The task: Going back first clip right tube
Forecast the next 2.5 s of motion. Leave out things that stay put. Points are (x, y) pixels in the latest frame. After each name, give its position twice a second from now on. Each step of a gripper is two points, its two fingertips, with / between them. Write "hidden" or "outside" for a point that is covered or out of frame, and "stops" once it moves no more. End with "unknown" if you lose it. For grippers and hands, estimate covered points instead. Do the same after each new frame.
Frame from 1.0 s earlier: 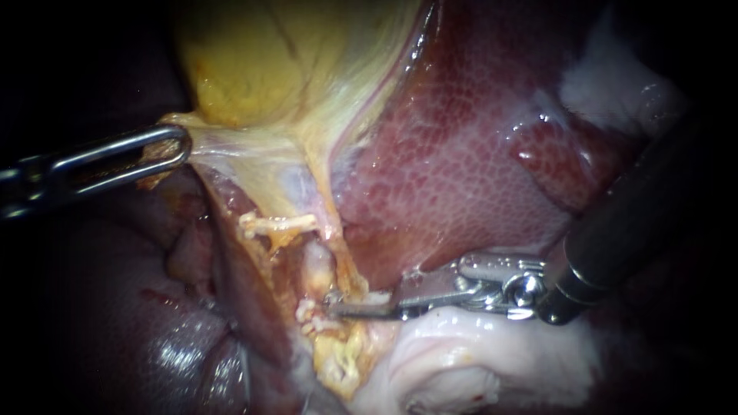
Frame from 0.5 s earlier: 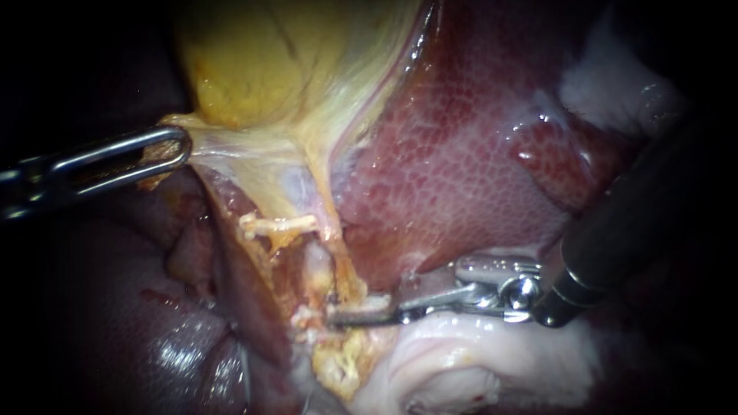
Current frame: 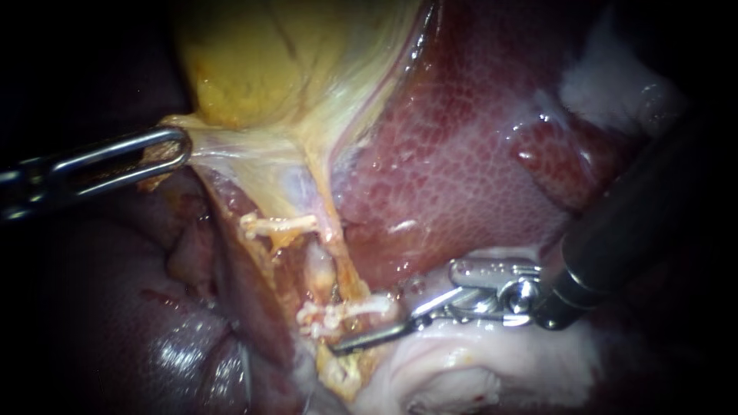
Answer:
white surgical clip: (359, 308) (359, 308) (360, 305) (367, 307) (378, 311) (382, 312)
yellow gallbladder: (297, 83) (297, 83) (297, 83) (308, 86) (326, 90) (337, 91)
left gripper: (190, 143)/(187, 150) (190, 143)/(187, 150) (191, 144)/(188, 151) (215, 157)/(211, 164) (272, 175)/(267, 184) (308, 179)/(302, 188)
right gripper: (338, 297)/(330, 349) (348, 288)/(349, 345) (400, 239)/(407, 309) (430, 204)/(438, 279) (439, 200)/(448, 275) (441, 201)/(450, 277)

